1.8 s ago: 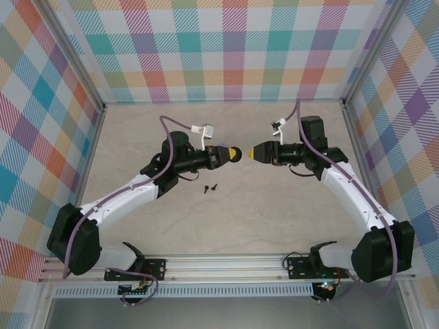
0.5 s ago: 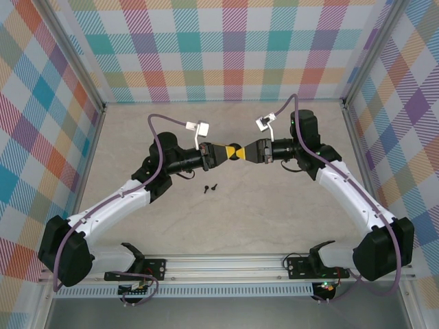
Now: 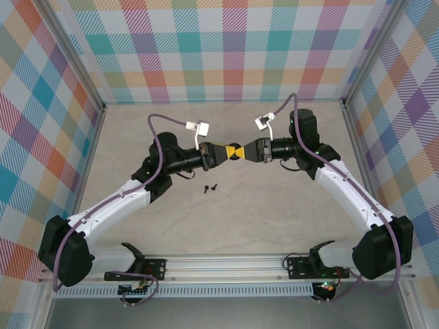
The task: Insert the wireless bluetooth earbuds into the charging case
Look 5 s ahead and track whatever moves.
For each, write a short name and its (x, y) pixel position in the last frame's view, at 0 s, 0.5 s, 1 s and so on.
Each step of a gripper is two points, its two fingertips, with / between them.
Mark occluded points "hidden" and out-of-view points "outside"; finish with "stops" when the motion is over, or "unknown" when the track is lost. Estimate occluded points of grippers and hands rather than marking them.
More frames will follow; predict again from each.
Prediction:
black round charging case: (234, 151) (233, 151) (234, 154) (234, 156) (235, 156) (235, 157) (235, 157) (233, 157) (232, 157) (233, 159) (230, 161)
robot's left gripper: (231, 148)/(233, 149) (231, 148)/(234, 151) (231, 152)/(236, 157) (233, 154)/(236, 158) (234, 155)/(237, 159) (234, 157)/(236, 159) (234, 158)/(235, 160) (230, 155)/(232, 159) (230, 156)/(232, 160) (232, 161)/(234, 166) (229, 161)/(231, 165)
robot's right gripper: (236, 149)/(239, 148) (237, 148)/(239, 147) (239, 151)/(240, 150) (238, 153)/(240, 151) (238, 154)/(240, 152) (239, 154)/(240, 153) (237, 155)/(241, 152) (236, 155)/(243, 150) (236, 155)/(244, 150) (240, 152)/(250, 147) (243, 148)/(254, 144)

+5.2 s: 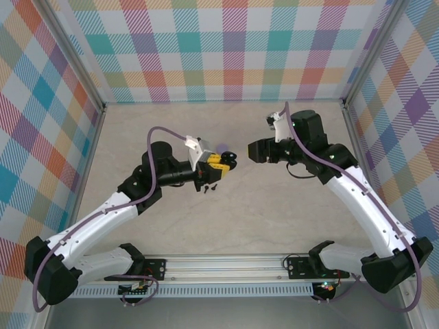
black round charging case: (228, 161) (216, 163) (211, 165) (210, 165) stops
black earbud: (214, 187) (214, 187) (214, 187) (214, 187) (214, 187) (217, 186) (224, 182) (229, 180) (231, 179) (235, 178) (236, 178)
robot's left gripper: (226, 162)/(228, 167) (213, 165)/(215, 169) (209, 167)/(211, 172) stops
robot's right gripper: (251, 145)/(264, 141) (243, 160)/(255, 159) (218, 177)/(229, 175) (211, 183)/(223, 177) (211, 187)/(221, 179) (215, 184)/(224, 177) (223, 179)/(231, 174) (226, 177)/(237, 172) (229, 177)/(237, 173) (232, 175)/(240, 173) (233, 178)/(240, 175)

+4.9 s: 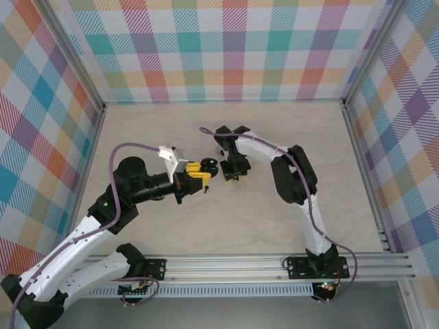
robot's right gripper: (233, 177)/(240, 174) (231, 179)/(238, 177) (233, 176)/(240, 174) (231, 174)/(238, 171) (231, 175)/(238, 172) (231, 176)/(238, 173) (232, 178)/(238, 175) (232, 177)/(238, 175) (234, 176)/(238, 175) (242, 176)/(246, 176) (245, 170)/(249, 170)

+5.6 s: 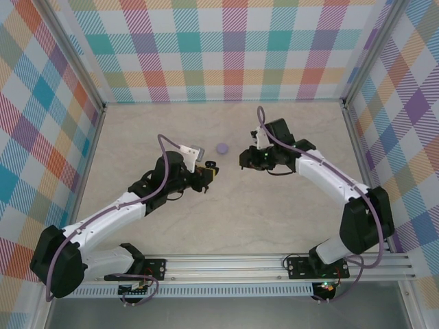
black round charging case: (211, 169) (214, 167) (217, 166) (219, 164) (220, 164) (220, 164) (219, 164) (219, 164) (219, 164) (217, 162) (213, 162)
black earbud: (242, 167) (236, 165) (229, 163) (224, 162) (222, 161) (221, 161) hidden hidden hidden (218, 164) (213, 164)
robot's left gripper: (209, 169)/(213, 171) (215, 168)/(218, 170) (218, 166)/(221, 169) (218, 166)/(220, 169) (218, 166)/(221, 169) (219, 165)/(221, 168) (218, 165)/(221, 168) (218, 165)/(221, 167) (218, 165)/(221, 167) (216, 164)/(219, 167) (212, 164)/(214, 167)
robot's right gripper: (242, 160)/(246, 160) (237, 148)/(240, 149) (228, 152)/(232, 152) (225, 152)/(228, 152) (223, 151)/(227, 151) (222, 152)/(225, 152) (221, 153)/(224, 153) (220, 155)/(224, 154) (219, 155)/(225, 154) (222, 155)/(231, 154) (235, 152)/(247, 151)

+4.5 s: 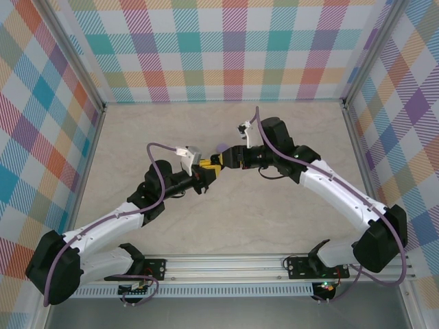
black round charging case: (217, 162) (213, 162) (204, 160) (203, 161) stops
black earbud: (218, 164) (213, 164) (205, 162) (204, 163) stops
black earbud: (206, 189) (206, 189) (206, 189) (206, 189) (206, 189) (206, 189) (206, 189) (230, 188) (240, 188) stops
robot's left gripper: (216, 164)/(219, 167) (212, 164)/(214, 167) (203, 162)/(206, 165) (200, 164)/(203, 168) stops
robot's right gripper: (222, 155)/(231, 154) (235, 151)/(247, 150) (231, 170)/(242, 169) (209, 181)/(219, 180) (207, 184)/(216, 184) (205, 185)/(213, 185) (208, 184)/(213, 184) (230, 183)/(234, 183) (241, 183)/(248, 182) (244, 180)/(249, 180) (247, 187)/(249, 187)

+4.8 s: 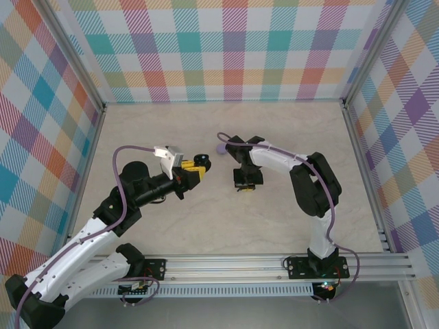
black round charging case: (202, 163) (202, 163) (202, 163) (202, 163) (202, 163) (202, 163) (201, 163) (201, 163) (203, 164) (205, 165) (210, 167)
black earbud: (240, 188) (237, 187) (236, 186) (236, 186) (236, 186) (236, 186) (236, 186) (236, 186) (242, 184) (245, 176) hidden
robot's right gripper: (248, 186)/(249, 186) (247, 186)/(248, 185) (246, 183)/(249, 183) (238, 179)/(245, 180) (235, 180)/(243, 181) (234, 180)/(241, 181) (235, 181)/(241, 182) (236, 181)/(241, 181) (242, 181)/(246, 181) (247, 170)/(251, 170) (242, 151)/(247, 152)

